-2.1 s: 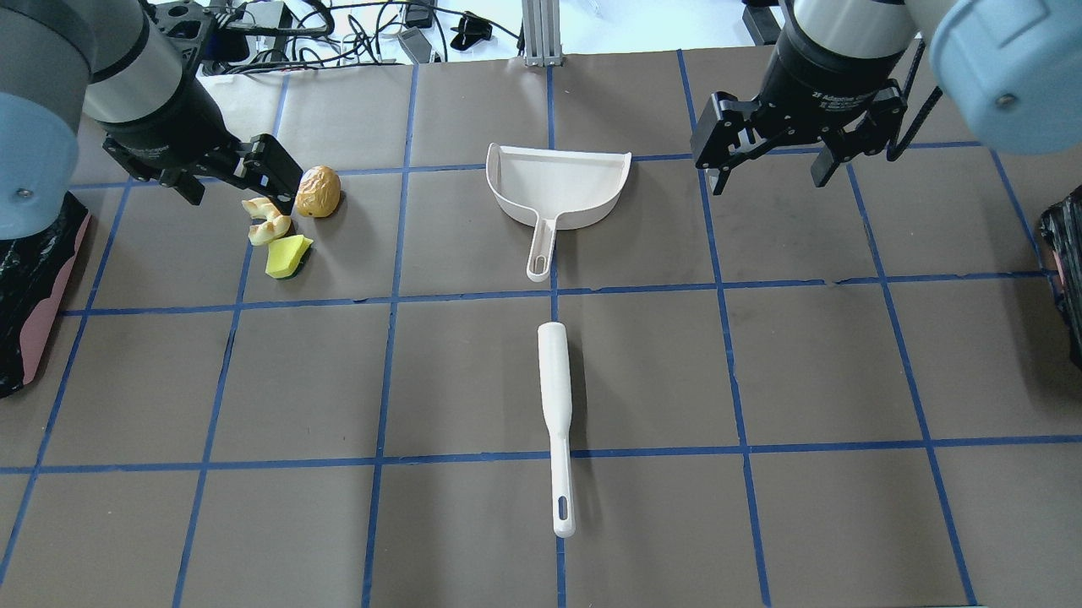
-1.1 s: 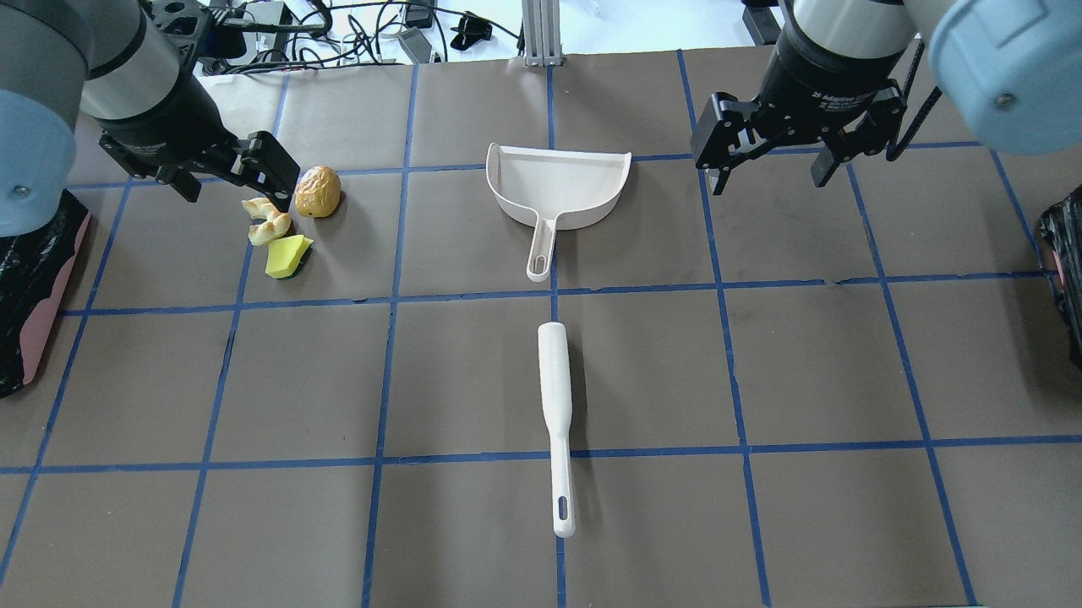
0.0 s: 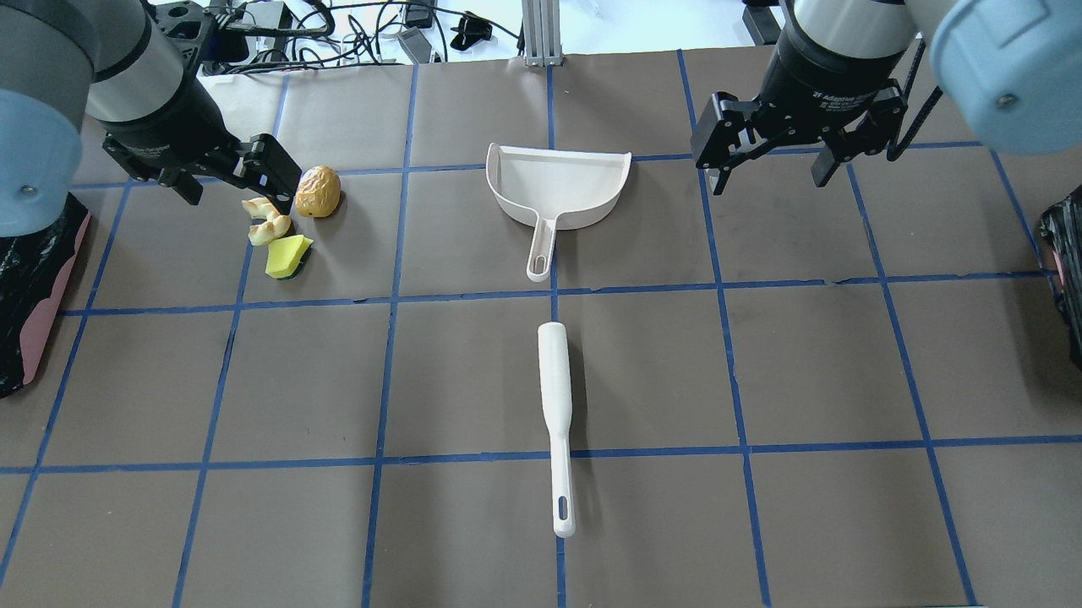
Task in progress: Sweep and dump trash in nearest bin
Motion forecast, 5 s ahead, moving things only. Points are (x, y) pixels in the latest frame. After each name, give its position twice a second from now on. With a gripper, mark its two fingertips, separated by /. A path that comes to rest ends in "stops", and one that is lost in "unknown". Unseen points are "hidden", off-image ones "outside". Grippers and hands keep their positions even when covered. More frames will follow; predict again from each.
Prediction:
robot's left gripper: (206, 200)/(288, 209) (208, 200)/(290, 206) (225, 196)/(304, 200) (256, 180)/(329, 181) (301, 155)/(370, 154) (373, 152)/(438, 151) (443, 167)/(506, 166) (488, 200)/(549, 200) (509, 235)/(570, 237) (521, 248)/(572, 251) (534, 252)/(558, 255)
robot's right gripper: (719, 186)/(813, 180) (710, 198)/(804, 192) (636, 286)/(726, 281) (556, 413)/(636, 403) (536, 465)/(608, 454) (531, 481)/(596, 469) (541, 490)/(593, 480) (548, 491)/(588, 485) (556, 491)/(581, 488) stops

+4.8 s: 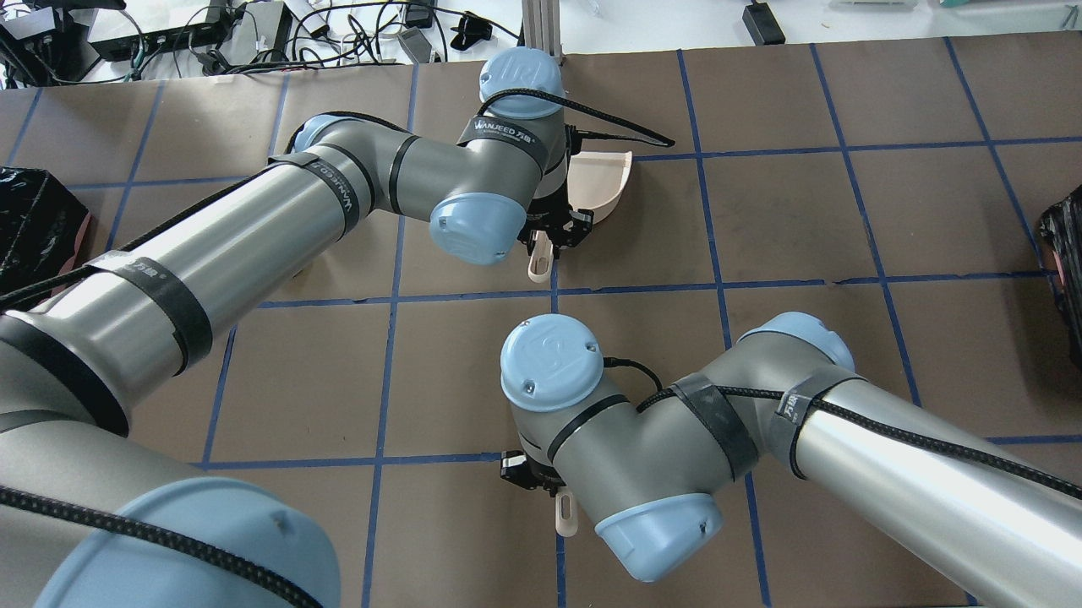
white dustpan: (558, 196) (559, 192) (544, 177) (478, 150) (388, 149) (308, 155) (252, 176) (197, 197) (158, 214) (170, 218) (182, 222)
white brush: (558, 422) (560, 422) (562, 418) (559, 391) (537, 343) (518, 306) (508, 296) (499, 286) (482, 279) (442, 278) (402, 277)
robot's left gripper: (533, 252)/(560, 255) (534, 248)/(555, 251) (499, 226)/(520, 231) (404, 196)/(424, 204) (301, 178)/(317, 191) (196, 175)/(205, 192) (117, 176)/(118, 196) (38, 177)/(34, 197) (35, 182)/(28, 201) (50, 191)/(42, 209) (65, 196)/(59, 213)
robot's right gripper: (557, 489)/(578, 488) (556, 488)/(577, 487) (554, 483)/(574, 484) (536, 450)/(556, 456) (512, 401)/(531, 408) (484, 355)/(502, 363) (464, 330)/(481, 338) (461, 328)/(478, 336) (460, 328)/(477, 336) (451, 332)/(467, 339) (397, 328)/(414, 335)

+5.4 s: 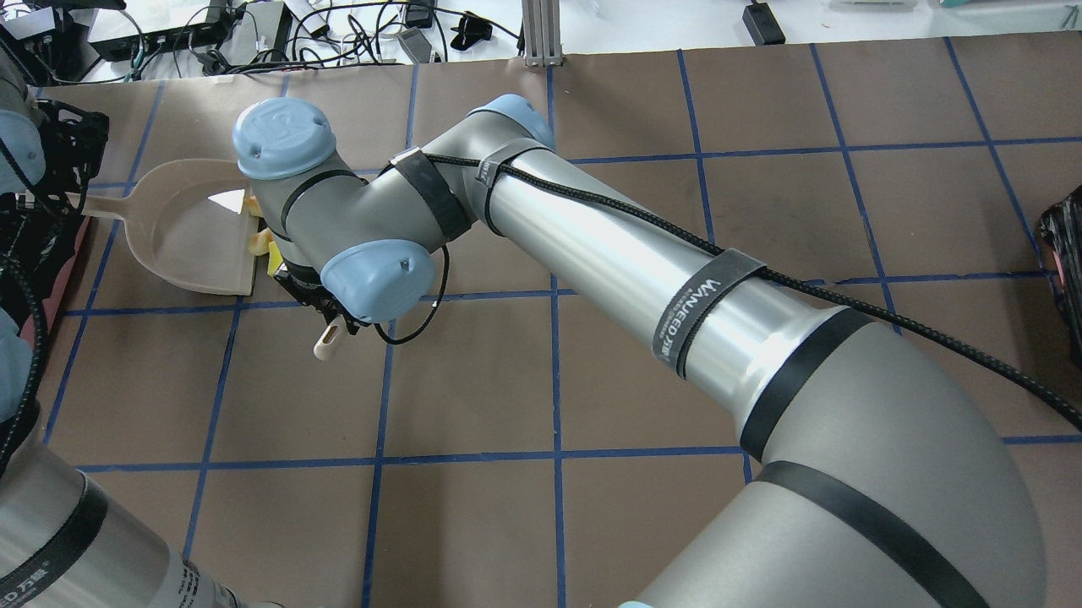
white dustpan: (191, 225) (206, 219) (213, 215) (214, 215) (231, 208) (254, 198) (258, 202) (262, 206) stops
white brush: (370, 277) (342, 262) (325, 252) (314, 243) (298, 245) (280, 252) (310, 247) (341, 243) (364, 227) (362, 196) (352, 187)
orange-brown bread roll: hidden (318, 189) (318, 189) (319, 186) (323, 176) (328, 164) hidden hidden hidden hidden hidden
small croissant piece: (264, 221) hidden hidden hidden hidden (235, 209) (245, 207) stops
yellow sponge piece: (282, 255) hidden hidden hidden hidden (247, 238) (252, 240) stops
robot's left gripper: (79, 200)/(74, 218) (102, 196)/(99, 213) (104, 194)/(100, 212) (106, 196)/(103, 213) (130, 193)/(127, 211) (158, 185)/(156, 203) (177, 189)/(175, 207) (180, 193)/(178, 211) (162, 200)/(159, 217) stops
robot's right gripper: (339, 321)/(357, 327) (306, 309)/(323, 316) (299, 301)/(315, 308) (282, 290)/(298, 296) (273, 301)/(292, 303) (290, 314)/(308, 309) (293, 309)/(312, 306) (317, 303)/(336, 306) (337, 283)/(353, 290) (338, 244)/(353, 251) (326, 238)/(341, 244)

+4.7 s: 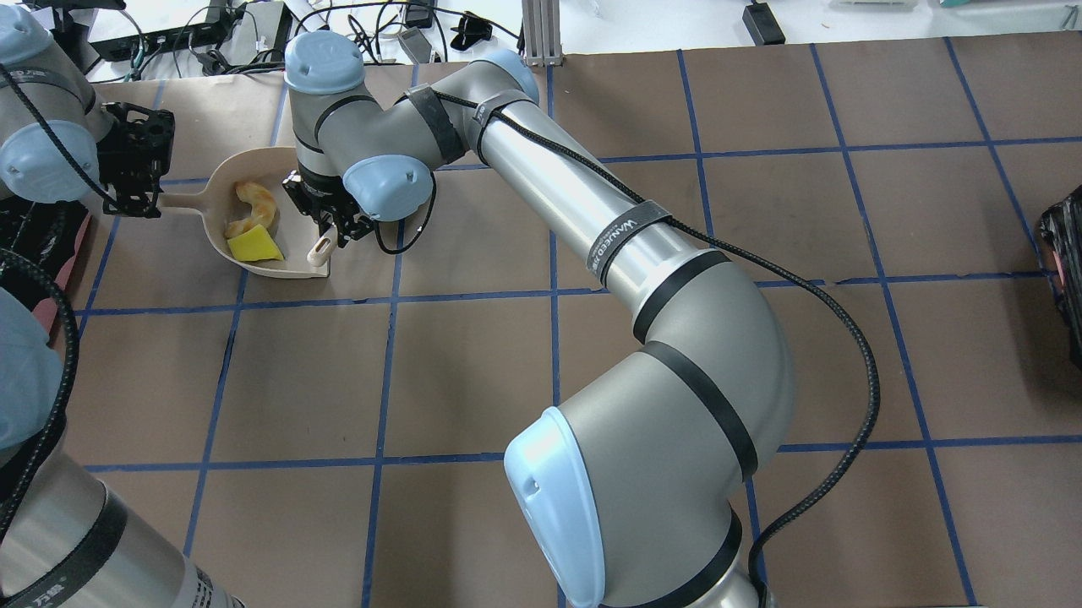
white dustpan: (260, 211) (260, 211) (260, 211) (260, 211) (260, 211) (260, 211) (259, 211) (251, 211) (203, 211) (148, 213) (69, 216)
white brush: (358, 182) (347, 191) (335, 202) (314, 213) (314, 220) (351, 210) (415, 204) (493, 224) (548, 341) (543, 404) (544, 415)
orange-brown bread roll: hidden hidden (281, 177) (273, 179) (274, 183) (281, 185) (283, 186) (277, 186) (230, 187) (178, 190) (103, 193)
small croissant piece: (252, 208) (252, 208) (252, 208) (250, 209) (249, 209) (249, 209) (249, 209) (241, 209) (195, 211) (142, 215) (66, 216)
yellow sponge piece: (254, 245) (254, 245) (254, 245) (252, 245) (251, 245) (254, 246) (254, 247) (246, 248) (201, 251) (148, 256) (69, 262)
robot's left gripper: (160, 200)/(157, 217) (160, 199)/(157, 217) (160, 199)/(157, 217) (160, 199)/(157, 217) (160, 199)/(158, 217) (160, 200)/(158, 218) (161, 200)/(158, 218) (150, 203)/(148, 221) (99, 205)/(97, 224) (35, 214)/(32, 234) outside
robot's right gripper: (330, 234)/(345, 242) (327, 245)/(344, 250) (328, 262)/(346, 262) (310, 279)/(329, 277) (319, 288)/(338, 285) (365, 278)/(383, 274) (420, 259)/(439, 254) (499, 293)/(520, 290) (547, 412)/(568, 413) (531, 469)/(552, 469) (534, 479)/(555, 479)

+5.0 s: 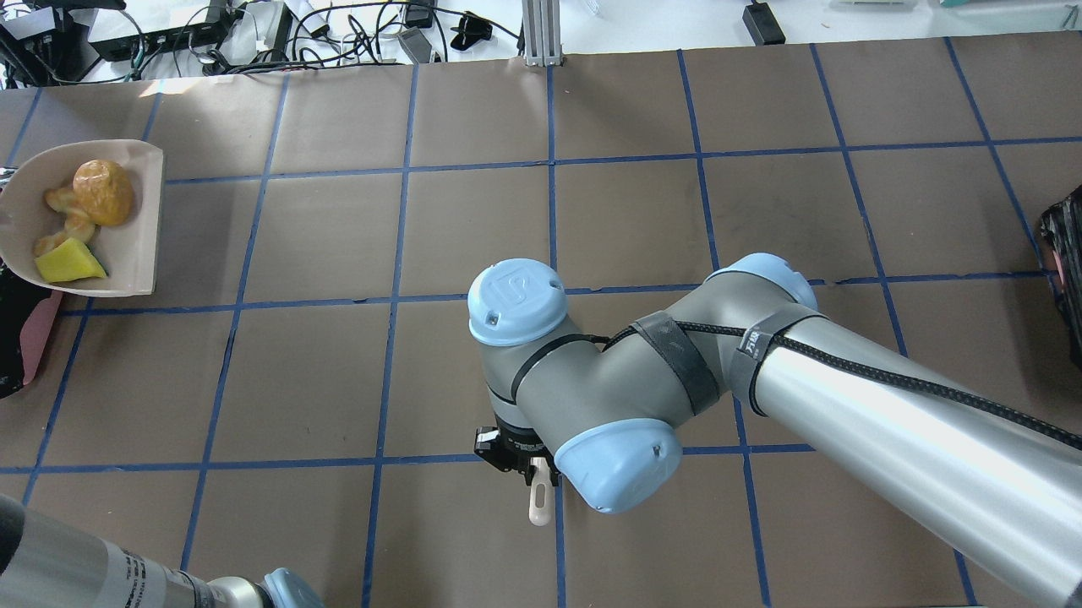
yellow sponge piece: (69, 262) hidden hidden hidden hidden hidden hidden hidden hidden (7, 241) (7, 241)
robot's right gripper: (534, 478)/(555, 479) (537, 481)/(557, 481) (541, 479)/(562, 478) (545, 480)/(565, 479) (545, 480)/(565, 481) (543, 478)/(565, 478) (533, 475)/(573, 475) (518, 434)/(565, 434) (509, 334)/(567, 330) (560, 233)/(637, 223) (673, 221)/(766, 202)

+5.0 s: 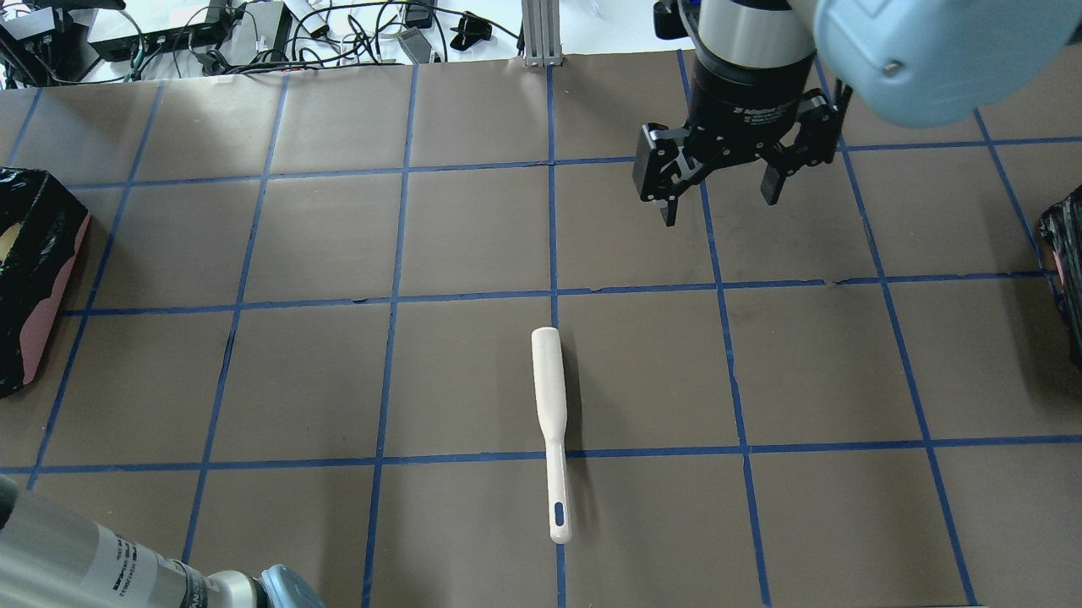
white dustpan: hidden (14, 114) (79, 75) (154, 82) (229, 90) (323, 106) (408, 125) (473, 152) (505, 149) (540, 159) (544, 176)
robot's left gripper: outside outside outside (36, 121)/(55, 138) (139, 140)/(162, 152) (278, 161)/(302, 166) (351, 189)/(374, 193) (417, 207)/(439, 212) (469, 206)/(490, 210) (503, 209)/(524, 212) (507, 226)/(528, 229)
robot's right gripper: (670, 219)/(763, 200) (709, 225)/(803, 208) (726, 185)/(821, 172) (736, 177)/(833, 170) (737, 178)/(834, 172) (738, 181)/(834, 174) stops

